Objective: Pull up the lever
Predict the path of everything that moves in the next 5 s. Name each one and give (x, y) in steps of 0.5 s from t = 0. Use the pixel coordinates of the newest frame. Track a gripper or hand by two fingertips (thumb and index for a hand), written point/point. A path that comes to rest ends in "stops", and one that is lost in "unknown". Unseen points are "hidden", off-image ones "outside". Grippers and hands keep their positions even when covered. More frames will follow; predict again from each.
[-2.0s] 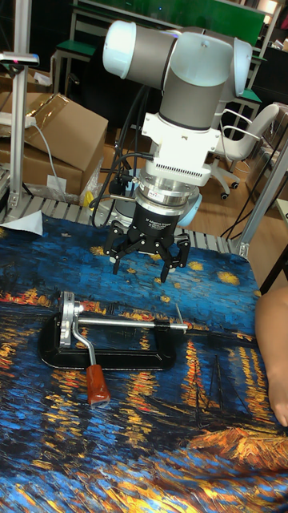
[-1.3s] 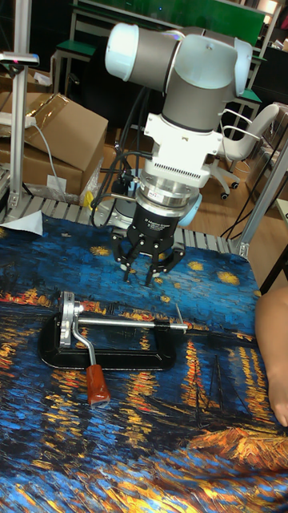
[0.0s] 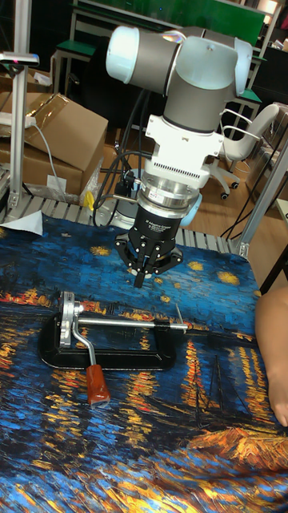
black two-finger gripper: (136, 287)/(140, 288) (136, 287)/(140, 288) (135, 288)/(139, 289) (135, 288)/(139, 289) (135, 287)/(140, 288) (126, 307)/(131, 307) (117, 327)/(122, 327) (102, 336)/(123, 337) (94, 338)/(125, 339) (89, 339)/(129, 339) (84, 339)/(131, 339)

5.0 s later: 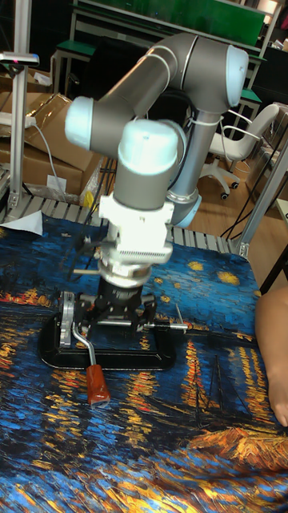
metal lever with red-brown handle: (87, 353) (87, 353) (87, 353) (87, 352) (87, 352) (87, 352) (87, 349) (88, 345) (89, 338) (89, 331) (90, 324)
black C-clamp: (111, 343) (111, 343) (111, 343) (111, 343) (112, 343) (112, 344) (114, 343) (115, 341) (116, 339) (117, 337) (118, 336)
black two-finger gripper: (84, 339)/(131, 339) (82, 355)/(125, 355) (80, 371)/(119, 372) (79, 380)/(114, 381) (81, 380)/(110, 381) (84, 379)/(107, 380) (84, 375)/(107, 377) (84, 370)/(107, 373) (84, 360)/(107, 363) (84, 349)/(108, 353) (85, 338)/(108, 343)
human hand: (285, 426)/(286, 431) (264, 416)/(256, 412) (243, 406)/(224, 394) (222, 397)/(196, 380) (201, 387)/(174, 371) (179, 378)/(152, 362) (178, 377)/(152, 362) (177, 375)/(152, 362) (177, 375)/(152, 361) stops

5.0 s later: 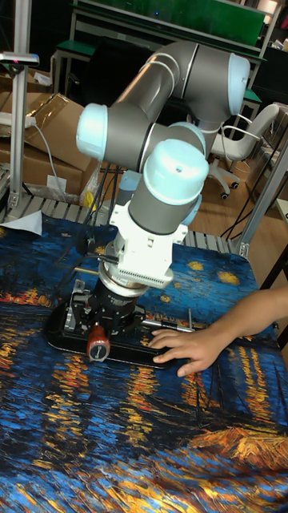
black two-finger gripper: (85, 338)/(108, 343) (86, 334)/(110, 339) (88, 329)/(113, 334) (98, 320)/(116, 323) (109, 310)/(118, 312) (121, 307)/(126, 308) (136, 313)/(141, 314) (137, 321)/(142, 322) (135, 329)/(139, 330) (133, 338)/(137, 339) (135, 352)/(139, 352)
human hand: (179, 374)/(154, 360) (179, 374)/(155, 360) (180, 374)/(156, 359) (179, 374)/(156, 360) (177, 373)/(156, 360) (177, 372)/(157, 360) (176, 371)/(157, 360) (175, 370)/(157, 360) stops

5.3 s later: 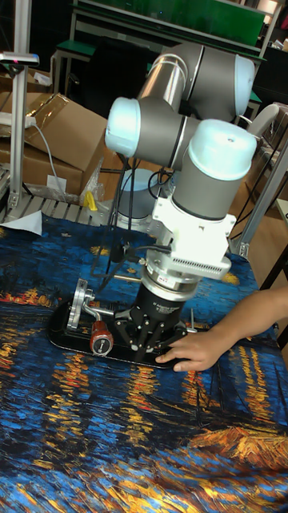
metal lever with red-brown handle: (92, 319) (92, 319) (92, 319) (92, 319) (92, 319) (92, 318) (92, 315) (91, 312) (90, 307) (91, 302) (92, 298)
black two-finger gripper: (136, 361)/(141, 362) (121, 373)/(126, 374) (108, 383)/(113, 385) (99, 384)/(104, 386) (95, 379)/(100, 380) (95, 370)/(100, 371) (95, 361)/(100, 363) (95, 353)/(100, 354) (96, 342)/(101, 343) (99, 328)/(104, 329) (102, 312)/(107, 314)

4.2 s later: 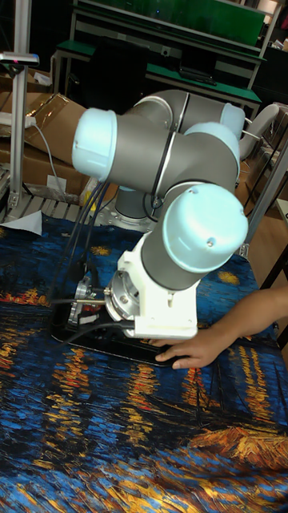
metal lever with red-brown handle: (90, 305) (91, 301) (92, 297) (94, 293) (94, 292) (95, 291) (96, 290) (97, 288) stops
black two-finger gripper: (97, 337)/(102, 339) (100, 322)/(105, 323) (104, 306)/(109, 308) (107, 291)/(112, 292) (111, 295)/(116, 296) (115, 299)/(120, 300) (120, 308)/(125, 310) (129, 327)/(133, 328) (129, 324)/(134, 326) (124, 302)/(129, 303) (120, 287)/(125, 289)

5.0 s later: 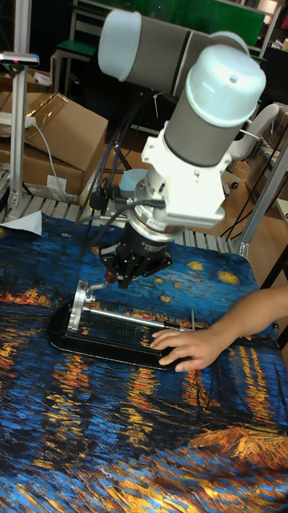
metal lever with red-brown handle: (98, 288) (98, 286) (98, 284) (98, 284) (99, 284) (99, 284) (100, 280) (102, 276) stops
black two-finger gripper: (120, 287)/(125, 289) (119, 282)/(124, 283) (118, 276)/(123, 278) (118, 275)/(123, 276) (117, 274)/(122, 275) (117, 273)/(122, 274) (117, 263)/(122, 264) (117, 251)/(122, 252) (117, 247)/(122, 248) (121, 248)/(126, 250) (143, 247)/(147, 248)

